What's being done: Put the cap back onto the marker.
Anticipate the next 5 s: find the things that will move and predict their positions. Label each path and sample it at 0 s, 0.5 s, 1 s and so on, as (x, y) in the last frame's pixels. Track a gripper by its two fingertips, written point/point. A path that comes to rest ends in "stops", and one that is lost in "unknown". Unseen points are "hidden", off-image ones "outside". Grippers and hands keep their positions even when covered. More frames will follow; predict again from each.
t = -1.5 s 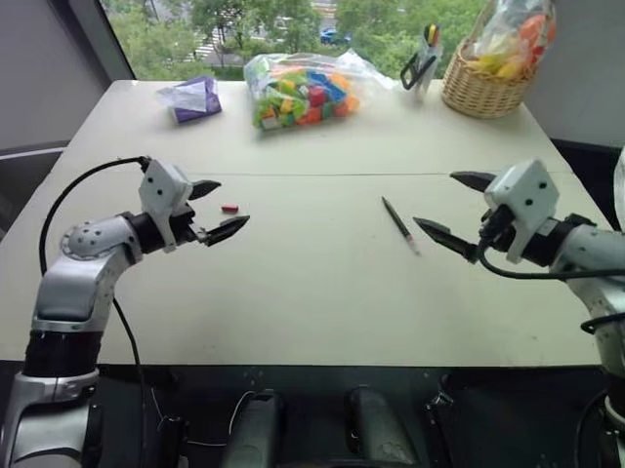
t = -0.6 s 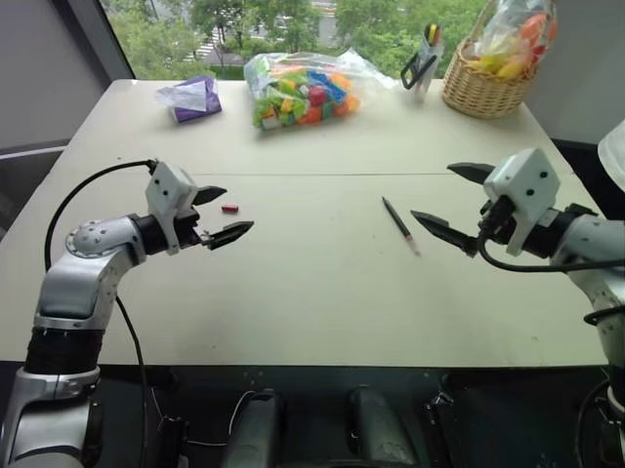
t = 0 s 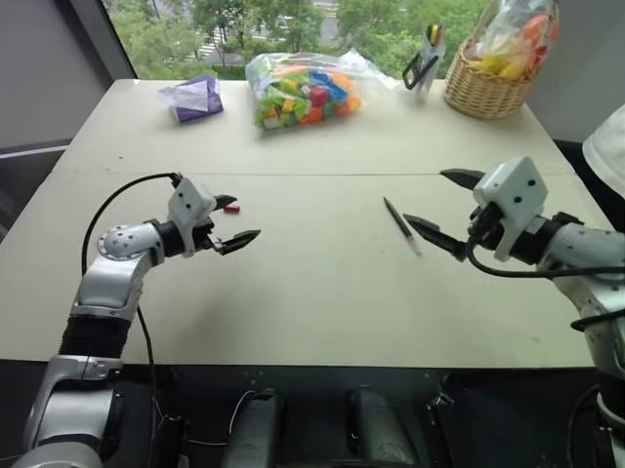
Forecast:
small red marker cap: (231, 209) (231, 209) (231, 209) (235, 207) (243, 208) (245, 209) (258, 215) (262, 215) (267, 217) (271, 216) (274, 214)
slim black marker: (402, 225) (402, 225) (402, 225) (405, 226) (408, 227) (409, 228) (408, 228) (408, 228) (412, 230) (416, 231) (418, 232)
left gripper: (237, 199)/(261, 231) (229, 198)/(254, 225) (221, 198)/(247, 219) (226, 199)/(253, 217) (236, 202)/(257, 214) (240, 205)/(260, 217) (254, 220)/(270, 235) (254, 212)/(273, 227) (252, 214)/(275, 225) (264, 214)/(277, 220) (270, 212)/(278, 215)
right gripper: (439, 173)/(402, 214) (441, 178)/(403, 220) (443, 183)/(403, 225) (449, 181)/(408, 223) (455, 175)/(415, 218) (454, 173)/(414, 217) (442, 172)/(403, 216) (438, 173)/(401, 217) (437, 169)/(401, 215) (436, 172)/(401, 219) (436, 176)/(402, 219)

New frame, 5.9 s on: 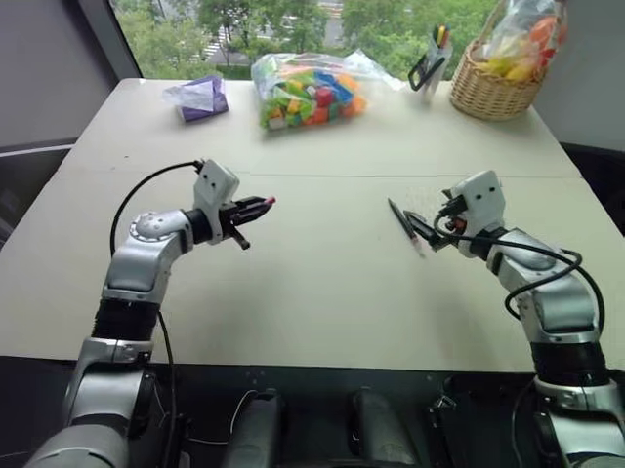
small red marker cap: (268, 202) (263, 200) (262, 201) (271, 204) (286, 204) (296, 207) (307, 211) (312, 213) (316, 230) (316, 241) (316, 241)
slim black marker: (406, 227) (402, 226) (402, 226) (401, 210) (396, 192) (380, 204) (364, 216) (358, 220) (357, 234) (355, 243) (355, 243)
left gripper: (266, 199)/(271, 205) (261, 198)/(267, 203) (260, 198)/(266, 204) (270, 201)/(275, 207) (285, 201)/(289, 208) (296, 204)/(299, 211) (306, 207)/(309, 215) (311, 208)/(314, 217) (315, 225)/(317, 234) (316, 236)/(317, 245) (317, 236)/(318, 245)
right gripper: (442, 191)/(403, 211) (421, 201)/(385, 217) (408, 215)/(381, 227) (405, 205)/(389, 212) (399, 189)/(394, 196) (383, 201)/(379, 208) (367, 212)/(364, 220) (363, 217)/(360, 225) (362, 231)/(360, 239) (361, 239)/(360, 246) (361, 239)/(359, 248)

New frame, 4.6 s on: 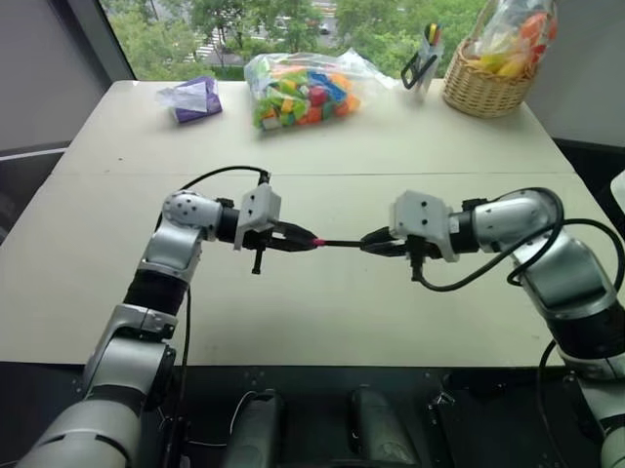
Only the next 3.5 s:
small red marker cap: (315, 243) (316, 241) (315, 241) (314, 238) (336, 236) (447, 196) (515, 225) (509, 231)
slim black marker: (355, 244) (355, 243) (351, 243) (349, 240) (369, 240) (469, 218) (526, 253) (517, 259)
left gripper: (316, 238)/(317, 247) (317, 236)/(318, 245) (316, 236)/(317, 245) (317, 227)/(318, 242) (324, 204)/(327, 247) (325, 197)/(335, 241) stops
right gripper: (360, 240)/(359, 248) (361, 239)/(359, 248) (357, 239)/(355, 248) (355, 236)/(354, 245) (374, 236)/(372, 245) (473, 214)/(467, 219) (530, 249)/(519, 252) (526, 253)/(502, 256)

